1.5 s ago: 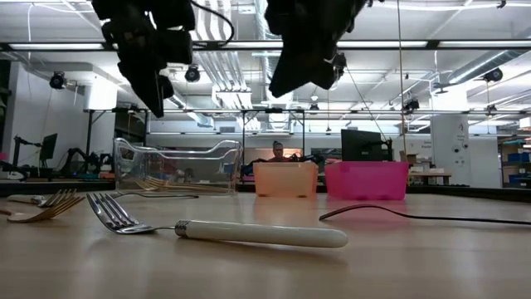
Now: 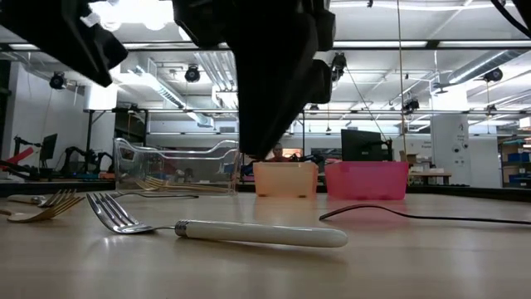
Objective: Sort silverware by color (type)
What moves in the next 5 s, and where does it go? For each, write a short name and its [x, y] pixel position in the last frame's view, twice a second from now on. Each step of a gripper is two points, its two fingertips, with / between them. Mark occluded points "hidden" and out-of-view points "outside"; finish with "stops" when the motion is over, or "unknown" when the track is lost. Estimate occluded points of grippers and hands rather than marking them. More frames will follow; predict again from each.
white-handled silver fork: [222, 229] [222, 229] [222, 229] [222, 228] [220, 223] [221, 222] [218, 222] [218, 222] [218, 222] [226, 220] [238, 220]
robot's left gripper: [105, 83]/[96, 77] [91, 76]/[78, 66] [98, 74]/[86, 65] [102, 64]/[90, 54] [109, 29]/[95, 18] outside outside outside outside outside outside
robot's right gripper: [258, 138]/[263, 143] [218, 126]/[228, 133] [196, 189]/[221, 189] [195, 243]/[210, 236] [188, 214]/[191, 214] [214, 104]/[214, 104] [161, 171]/[161, 171] [161, 171]/[162, 171] [182, 200]/[192, 194] outside/[222, 289] [205, 282]/[206, 280]

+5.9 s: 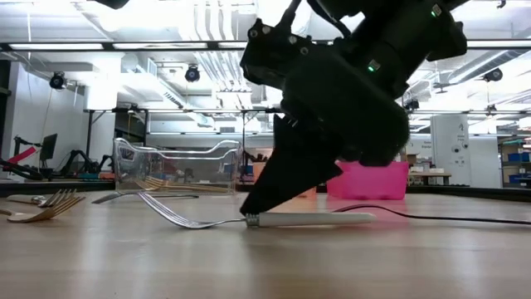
white-handled silver fork: [261, 218] [263, 218] [263, 218] [261, 216] [248, 204] [233, 186] [232, 179] stops
robot's left gripper: outside [127, 51]/[112, 44] [165, 149]/[151, 149] [159, 201]/[144, 204] [154, 212]/[140, 216] [149, 220]/[135, 224] stops
robot's right gripper: [244, 206]/[244, 206] [276, 131]/[276, 131] [310, 165]/[310, 165] [292, 186]/[293, 186] [274, 190]/[278, 186] [243, 149]/[248, 146] [216, 69]/[222, 72] [270, 92]/[268, 98] [273, 106]/[270, 114] [278, 162]/[272, 160] [262, 157]/[259, 156]

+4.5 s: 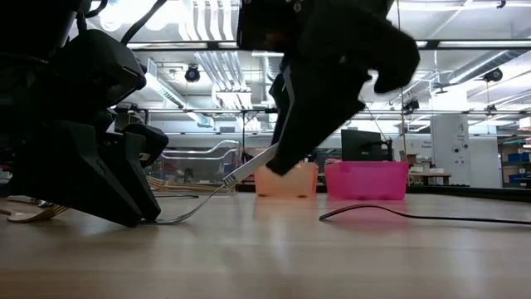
white-handled silver fork: [233, 178] [233, 178] [237, 188] [251, 177] [270, 151] [294, 78] [342, 92] [364, 128] [353, 154] [353, 155] [352, 167]
robot's left gripper: [149, 223]/[136, 227] [151, 223]/[138, 227] [152, 222]/[140, 226] [158, 188]/[141, 191] [182, 87]/[161, 87] outside [201, 3]/[198, 7] [208, 37]/[209, 42] stops
robot's right gripper: [278, 162]/[272, 160] [262, 157]/[259, 156] [267, 182]/[265, 180] [276, 162]/[275, 161] [300, 146]/[299, 147] [309, 60]/[311, 62] [357, 87]/[361, 88] [364, 135]/[369, 135] [352, 155]/[357, 156] [351, 157]/[357, 158] [352, 166]/[358, 166]

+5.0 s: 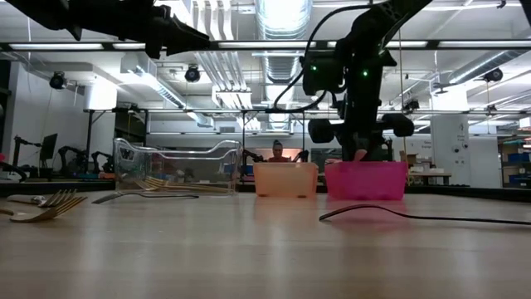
robot's left gripper: [208, 39]/[209, 44] [208, 39]/[209, 44] [208, 39]/[209, 44] [208, 41]/[209, 43] [203, 90]/[205, 85] [185, 118]/[187, 110] [124, 143]/[126, 131] [56, 120]/[46, 99] [98, 146]/[90, 137] [140, 162]/[139, 166] [137, 182]/[136, 187]
robot's right gripper: [352, 166]/[358, 166] [352, 170]/[357, 169] [350, 171]/[359, 171] [340, 154]/[346, 153] [333, 112]/[334, 112] [308, 69]/[308, 69] [309, 71]/[310, 71] [305, 57]/[305, 58] [302, 45]/[302, 45] stops

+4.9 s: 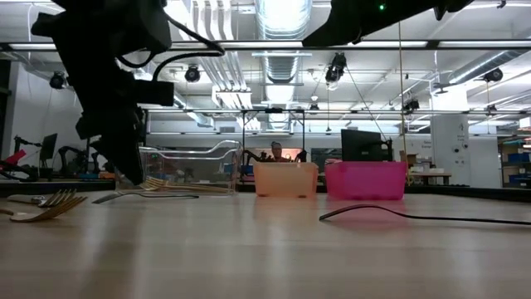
black fork: [145, 196] [148, 193] [150, 191] [165, 168] [232, 65] [197, 91] [196, 93] [210, 90] [216, 91] [227, 92] [250, 113]
robot's left gripper: [140, 178]/[139, 183] [131, 194]/[131, 199] [126, 199]/[126, 202] [125, 179]/[125, 179] [202, 73]/[202, 73] [168, 85]/[168, 85] [165, 89]/[165, 89] [176, 87]/[176, 87] [184, 85]/[184, 85] [193, 83]/[196, 76] [208, 46]/[212, 35]
robot's right gripper: [302, 45]/[302, 45] [302, 45]/[302, 45] [303, 48]/[303, 48] [299, 45]/[299, 45] [285, 26]/[285, 26] [247, 53]/[247, 53] [220, 87]/[222, 81] [222, 101]/[225, 95] [224, 104]/[224, 103] [234, 111]/[234, 111] [252, 115]/[252, 115]

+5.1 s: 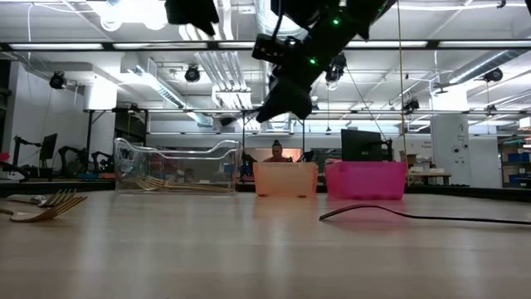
black fork: [256, 119] [273, 64] [304, 23] hidden hidden hidden hidden hidden hidden [288, 55] [288, 106]
robot's left gripper: [212, 35]/[215, 25] [229, 17]/[231, 7] outside outside outside outside outside outside outside [284, 54]/[284, 54] [291, 99]/[291, 99]
robot's right gripper: [258, 118]/[258, 118] [275, 74]/[275, 74] [301, 21]/[301, 21] outside outside outside outside outside [299, 8]/[301, 14] [315, 28]/[321, 34] [318, 36]/[325, 40]

